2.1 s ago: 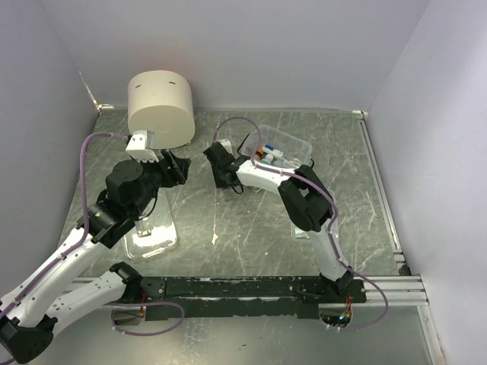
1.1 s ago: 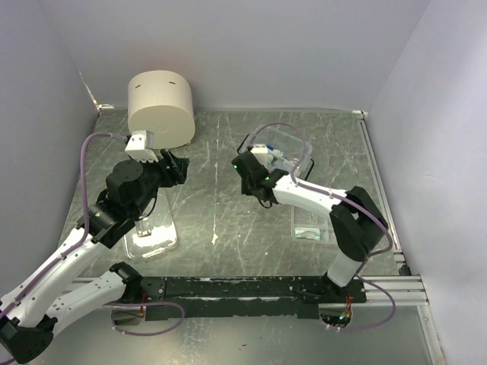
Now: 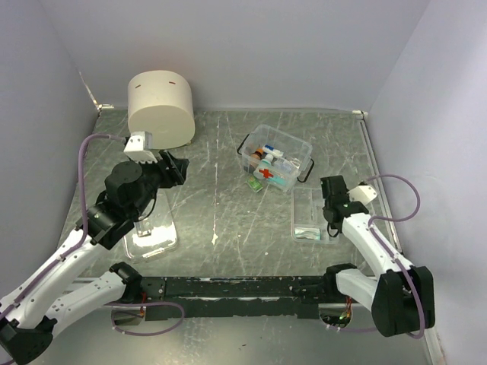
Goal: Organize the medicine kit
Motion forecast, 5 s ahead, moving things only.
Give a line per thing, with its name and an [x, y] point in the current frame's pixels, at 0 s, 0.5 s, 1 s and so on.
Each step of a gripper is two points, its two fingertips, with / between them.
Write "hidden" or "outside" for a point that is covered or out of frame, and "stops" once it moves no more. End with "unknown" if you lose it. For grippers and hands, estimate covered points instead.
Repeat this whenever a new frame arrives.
robot's right gripper: [335, 211]/[339, 216] [332, 215]/[336, 220] [333, 216]/[337, 222] [335, 219]/[339, 224] [335, 216]/[338, 221] [336, 215]/[341, 222] [333, 210]/[341, 218] [299, 199]/[310, 205] [257, 189]/[274, 189] [241, 183]/[261, 195] [245, 178]/[259, 196]

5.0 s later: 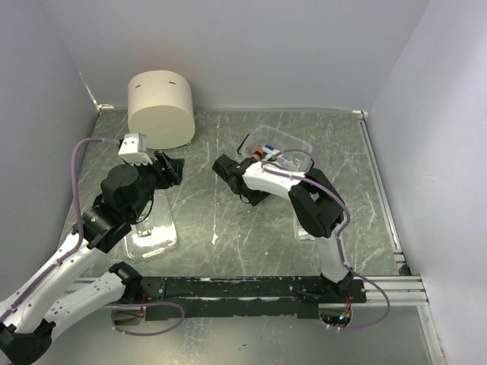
robot's right gripper: [246, 178]/[259, 196] [247, 172]/[259, 190] [247, 175]/[255, 187] [256, 179]/[266, 191] [251, 177]/[269, 181] [249, 179]/[261, 180] [252, 184]/[261, 185] [256, 189]/[264, 189] [281, 207]/[289, 208] [300, 206]/[308, 209] [299, 208]/[313, 212]

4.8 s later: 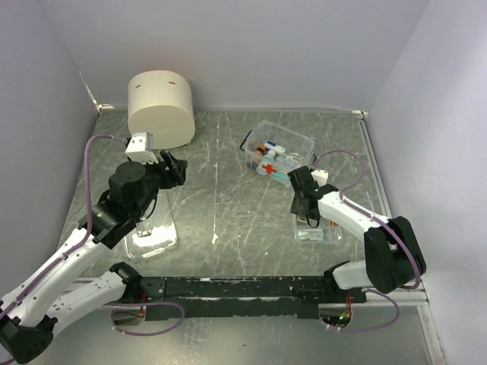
clear divided tray: [317, 216] [317, 216] [317, 216] [317, 216] [313, 209] [313, 209] [311, 207] [312, 207] [321, 203] [330, 193] [324, 158]
small green packet: [302, 215] [302, 215] [302, 215] [301, 215] [299, 202] [299, 202] [298, 201] [300, 199] [309, 194] [318, 183] [308, 153]
small orange item: [333, 224] [333, 224] [333, 224] [333, 223] [327, 221] [327, 221] [326, 220] [327, 219] [336, 215] [347, 205] [340, 169]
robot's right gripper: [299, 211]/[311, 214] [308, 205]/[319, 210] [310, 210]/[320, 214] [312, 211]/[319, 215] [314, 206]/[316, 207] [310, 205]/[316, 208] [309, 207]/[317, 211] [311, 207]/[315, 209] [321, 200]/[325, 202] [332, 193]/[336, 194] [324, 158]/[328, 160]

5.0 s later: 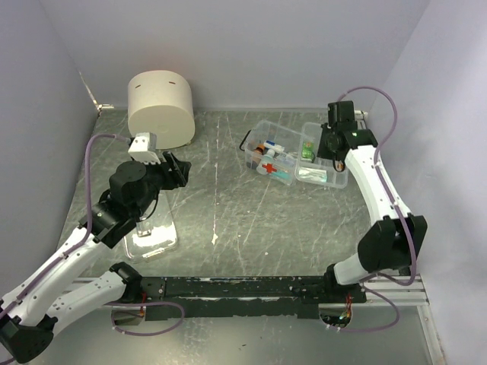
clear medicine box with red cross: [278, 152] [278, 152] [278, 152] [278, 153] [278, 155] [278, 156] [278, 156] [278, 156] [278, 156] [276, 158] [269, 165]
clear divided tray: [323, 155] [305, 133] [293, 138] [284, 143] [281, 147] [279, 149] [279, 149] [279, 149] [279, 149] [277, 151] [270, 158]
small green packet: [307, 150] [290, 135] [283, 143] [279, 151] [277, 155] [275, 158] [275, 158] [275, 158] [275, 158] [274, 161] [271, 169]
small orange item: [339, 166] hidden hidden hidden hidden hidden hidden [294, 140] [294, 140] [291, 142] [283, 147]
robot's left gripper: [170, 163]/[189, 162] [172, 163]/[191, 163] [176, 161]/[195, 161] [180, 163]/[199, 164] [180, 163]/[198, 163] [180, 163]/[198, 163] [179, 162]/[197, 163] [166, 176]/[185, 172] [158, 188]/[177, 181] [157, 191]/[175, 183] [158, 196]/[176, 187]
robot's right gripper: [322, 155]/[326, 156] [301, 133]/[305, 132] [286, 131]/[289, 129] [281, 143]/[283, 141] [277, 148]/[279, 145] [276, 151]/[278, 148] [274, 150]/[284, 141] [291, 137]/[308, 136] [304, 150]/[315, 156] [306, 153]/[311, 157] [297, 158]/[303, 160]

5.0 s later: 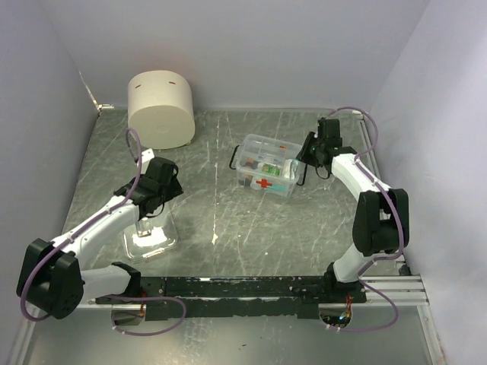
clear medicine box with red cross: [269, 165] [258, 173] stops
clear divided tray: [270, 158] [259, 167] stops
small green packet: [271, 170] [261, 179] stops
small orange item: [283, 148] [271, 154] [271, 154] [271, 154] [271, 154] [271, 154] hidden hidden hidden hidden hidden
clear lid with black handle: [149, 224] [149, 224] [149, 224] [151, 203] [154, 181] [164, 169] [180, 167] [197, 166] [205, 176] [203, 199] [205, 207]
robot's left gripper: [158, 196]/[176, 187] [161, 206]/[174, 199] [166, 209]/[172, 206] [169, 197]/[169, 197] [162, 167]/[162, 167] [181, 156]/[181, 156] [192, 155]/[192, 155] [206, 158]/[206, 158] [211, 185]/[211, 185] [206, 209]/[206, 209] [203, 220]/[203, 220]
robot's right gripper: [297, 158]/[303, 160] [284, 164]/[292, 166] [287, 156]/[302, 160] [287, 154]/[302, 158] [278, 161]/[289, 164] [279, 164]/[285, 166] [277, 159]/[284, 161] [268, 135]/[284, 130] [246, 170]/[249, 144] [232, 188]/[226, 162] [229, 190]/[224, 166]

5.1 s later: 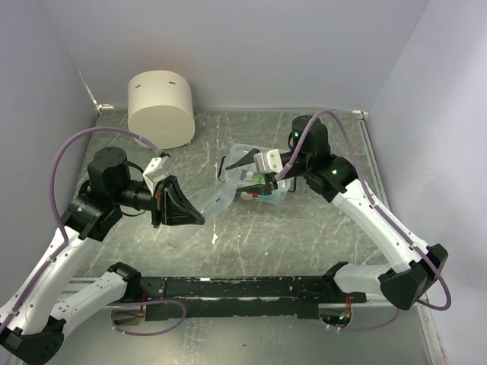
clear lid with black handle: [205, 208] [205, 211] [213, 201] [208, 185] [211, 155] [238, 141] [250, 137] [251, 145] [256, 155] [259, 160] [260, 162]
robot's left gripper: [203, 221]/[203, 221] [202, 225]/[202, 225] [206, 206]/[203, 219] [196, 170]/[204, 193] [156, 144]/[179, 153] [169, 160]/[190, 155] [184, 163]/[204, 157] [191, 161]/[208, 155] [198, 162]/[216, 156] [207, 165]/[224, 159] [210, 167]/[227, 161]
robot's right gripper: [230, 189]/[225, 171] [229, 197]/[223, 180] [230, 201]/[226, 192] [230, 197]/[229, 194] [224, 169]/[225, 166] [240, 129]/[241, 129] [268, 130]/[268, 131] [267, 136]/[267, 137] [276, 148]/[276, 150] [280, 153]/[280, 155] [282, 155]/[282, 158]

